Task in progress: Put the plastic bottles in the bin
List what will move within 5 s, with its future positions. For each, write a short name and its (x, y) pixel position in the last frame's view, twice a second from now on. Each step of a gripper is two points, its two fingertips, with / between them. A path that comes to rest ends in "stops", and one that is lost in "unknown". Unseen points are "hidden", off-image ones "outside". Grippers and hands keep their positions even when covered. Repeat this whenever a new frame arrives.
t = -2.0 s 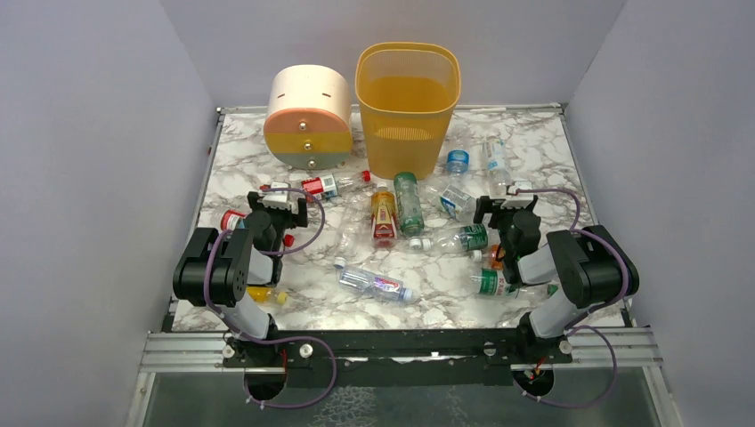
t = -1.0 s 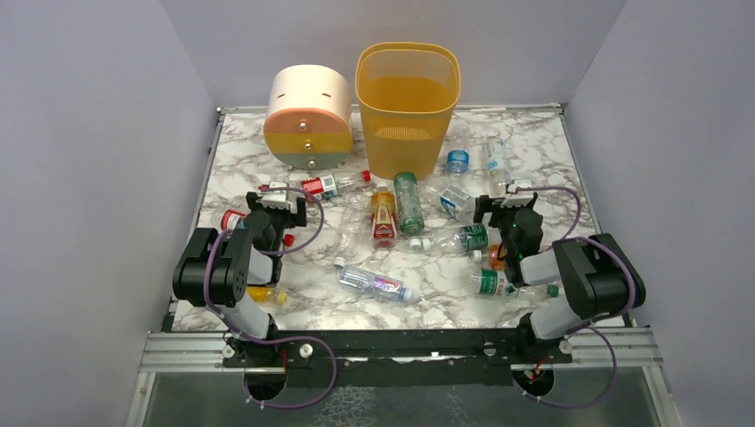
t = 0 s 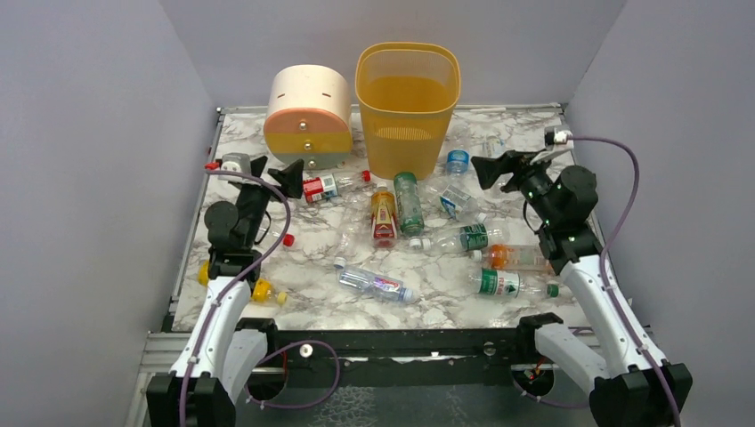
clear bottle with blue-green label: (452, 201) (452, 201) (452, 201) (452, 201) (452, 200) (449, 199) (447, 198) (446, 197) (442, 197) (442, 195) (447, 177)
robot's left gripper: (265, 155)/(299, 158) (277, 140)/(305, 136) (307, 169)/(325, 164) (322, 190)/(335, 184) (339, 203)/(358, 195) (344, 206)/(366, 201) (344, 207)/(366, 204) (344, 210)/(366, 206) stops
robot's right gripper: (474, 156)/(504, 151) (458, 160)/(482, 158) (465, 188)/(492, 191) (464, 203)/(491, 206) (449, 194)/(476, 192) (436, 203)/(464, 196) (440, 200)/(469, 191) (437, 198)/(466, 188) (435, 207)/(459, 197) (438, 207)/(458, 200) (443, 187)/(463, 180)

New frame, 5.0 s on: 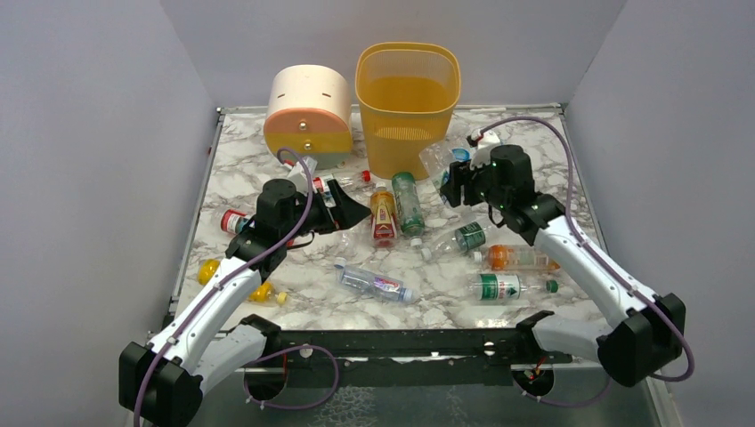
clear bottle with blue-green label: (447, 177) (441, 116) (429, 66) (407, 32) (397, 129) (405, 136) stops
robot's left gripper: (347, 214)/(370, 210) (345, 215)/(369, 211) (340, 217)/(364, 214) (336, 217)/(361, 214) (334, 215)/(359, 213) (336, 214)/(361, 211) (333, 228)/(356, 224) (330, 239)/(353, 237) (327, 239)/(353, 235) (329, 217)/(356, 209) (329, 219)/(357, 211)
robot's right gripper: (443, 187)/(463, 179) (446, 130)/(468, 121) (421, 72)/(443, 65) (400, 38)/(422, 32) (391, 55)/(421, 47) (422, 97)/(454, 88) (434, 191)/(463, 184) (431, 211)/(456, 207) (424, 230)/(446, 231) (422, 226)/(446, 227) (400, 220)/(423, 220)

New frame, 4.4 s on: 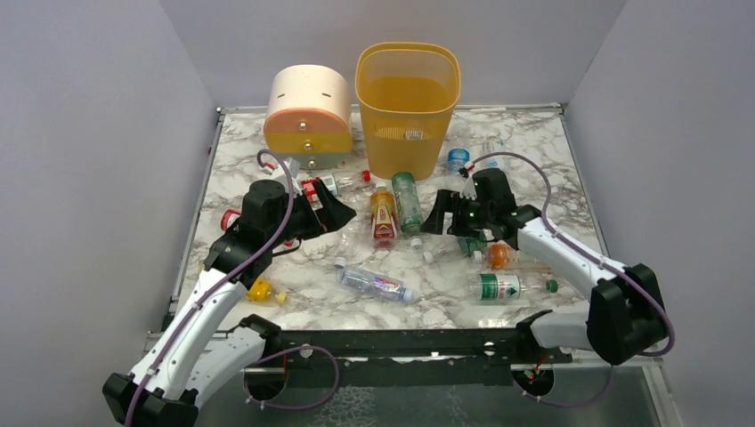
green-tinted bottle: (408, 206) (408, 205) (408, 204) (420, 191) (426, 156) (412, 106) (424, 43) (441, 34) (406, 108) (400, 120) (399, 121)
robot's left gripper: (328, 220)/(355, 212) (329, 216)/(356, 208) (333, 234)/(359, 230) (334, 239)/(360, 235) (332, 235)/(360, 229) (329, 246)/(358, 241) (329, 248)/(357, 243) (328, 248)/(357, 243) (328, 247)/(357, 243) (324, 245)/(354, 241) (323, 251)/(353, 250)
robot's right gripper: (422, 228)/(446, 230) (407, 220)/(429, 220) (395, 226)/(413, 226) (408, 219)/(426, 218) (438, 214)/(456, 210) (400, 148)/(420, 144) (406, 78)/(425, 78) (423, 57)/(441, 61) (423, 69)/(454, 73) (442, 118)/(468, 118) (439, 181)/(461, 182)

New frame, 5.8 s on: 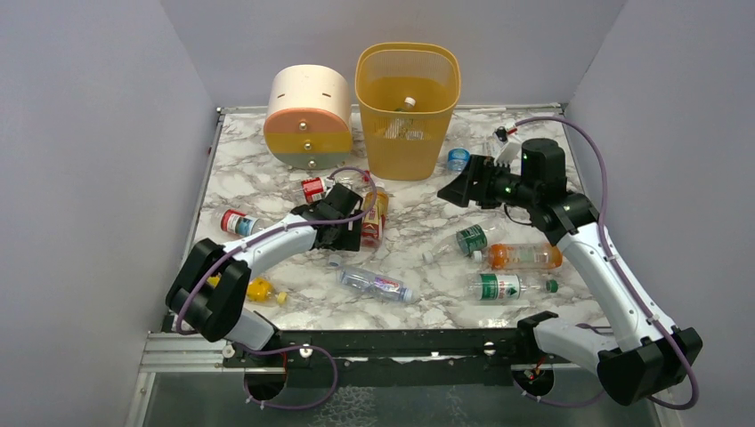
clear unlabelled bottle: (346, 230) (345, 226) (352, 219) (368, 211) (386, 209) (391, 219) (395, 215) (398, 202) (398, 145) (418, 91) (423, 72)
robot's left gripper: (324, 242)/(353, 246) (329, 240)/(350, 242) (333, 235)/(354, 236) (354, 232)/(373, 235) (372, 230)/(388, 234) (378, 234)/(392, 239) (377, 234)/(394, 241) (369, 226)/(393, 235) (356, 211)/(378, 219) (349, 242)/(371, 248) (344, 249)/(365, 253)
robot's right gripper: (440, 192)/(461, 192) (439, 196)/(461, 196) (437, 199)/(457, 200) (415, 197)/(432, 199) (396, 199)/(413, 202) (391, 185)/(408, 189) (394, 185)/(405, 187) (397, 177)/(409, 178) (398, 109)/(411, 110) (440, 44)/(449, 52) (442, 40)/(452, 50)

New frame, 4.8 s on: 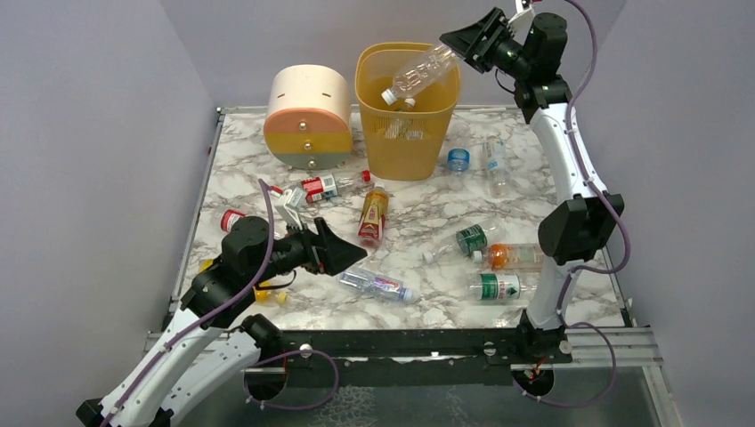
clear unlabelled bottle: (423, 72) (423, 73) (418, 79) (427, 99) (422, 111) stops
robot's left gripper: (346, 247)/(366, 252) (343, 249)/(363, 252) (343, 250)/(364, 252) (344, 248)/(364, 250) (345, 248)/(366, 249) (350, 247)/(372, 247) (353, 247)/(378, 246) (352, 246)/(381, 245) (348, 231)/(380, 231) (351, 230)/(383, 233) (353, 231)/(384, 236)
robot's right gripper: (442, 38)/(451, 47) (443, 41)/(453, 50) (433, 46)/(444, 54) (422, 57)/(440, 66) (421, 57)/(443, 66) (437, 76)/(461, 81) (430, 165)/(452, 168) (433, 184)/(454, 187) (433, 189)/(454, 191) stops

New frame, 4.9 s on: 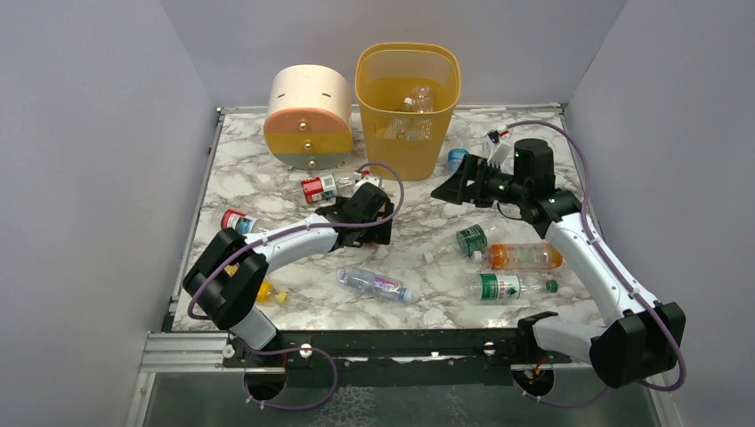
amber bottle with red label: (375, 216) (375, 216) (377, 214) (380, 215) (378, 220) (382, 223) (385, 221) (376, 181) (385, 109) (396, 101) (385, 116)
robot's left gripper: (354, 230)/(385, 235) (360, 231)/(383, 236) (362, 231)/(384, 235) (362, 238)/(385, 242) (359, 242)/(381, 247) (364, 243)/(384, 251) (361, 240)/(388, 253) (358, 210)/(387, 223) (345, 223)/(369, 235) (345, 231)/(368, 241) (346, 234)/(370, 244)
robot's right gripper: (434, 192)/(454, 194) (433, 196)/(453, 198) (433, 200)/(453, 202) (430, 198)/(448, 202) (403, 193)/(419, 201) (374, 209)/(393, 217) (376, 211)/(390, 216) (371, 172)/(385, 175) (382, 91)/(396, 95) (416, 35)/(429, 45) (411, 49)/(431, 61)

